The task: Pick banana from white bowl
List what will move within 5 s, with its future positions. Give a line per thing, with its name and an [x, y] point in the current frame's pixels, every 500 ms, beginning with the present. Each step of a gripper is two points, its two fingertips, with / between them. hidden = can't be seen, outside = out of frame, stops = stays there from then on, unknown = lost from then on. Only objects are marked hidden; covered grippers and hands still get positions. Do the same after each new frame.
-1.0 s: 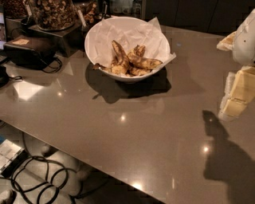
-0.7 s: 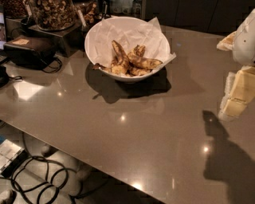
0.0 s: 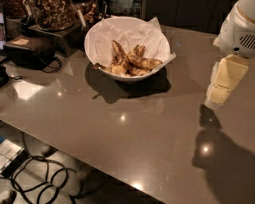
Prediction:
robot gripper with yellow fingers: [211, 107]/[215, 44] [198, 102]/[205, 43] [190, 97]/[198, 41] [168, 83]/[176, 35] [153, 75]/[160, 31] [140, 64]/[152, 30] [131, 58]/[148, 35] [127, 58]/[145, 40] [128, 63]/[145, 46] [129, 67]/[145, 51] [131, 68]/[145, 53]

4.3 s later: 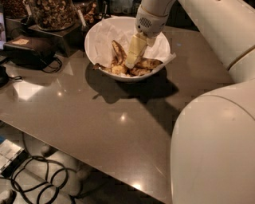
overripe banana: [144, 61] [144, 61] [144, 61] [144, 61] [144, 61] [144, 61] [145, 60] [145, 59] [144, 55] [143, 51] [141, 49]
robot gripper with yellow fingers: [129, 67]/[145, 50] [130, 68]/[145, 52] [131, 69]/[145, 55] [133, 70]/[145, 57] [135, 71]/[145, 59] [137, 71]/[145, 60] [138, 70]/[144, 59] [138, 67]/[144, 57] [137, 64]/[144, 54] [137, 61]/[144, 51] [136, 59]/[142, 48]

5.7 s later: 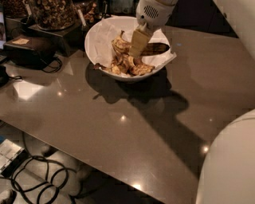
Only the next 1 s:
overripe banana: [139, 47] [139, 51] [144, 58]
robot gripper with yellow fingers: [133, 57]/[140, 47] [134, 61]/[140, 50] [137, 69]/[144, 57]

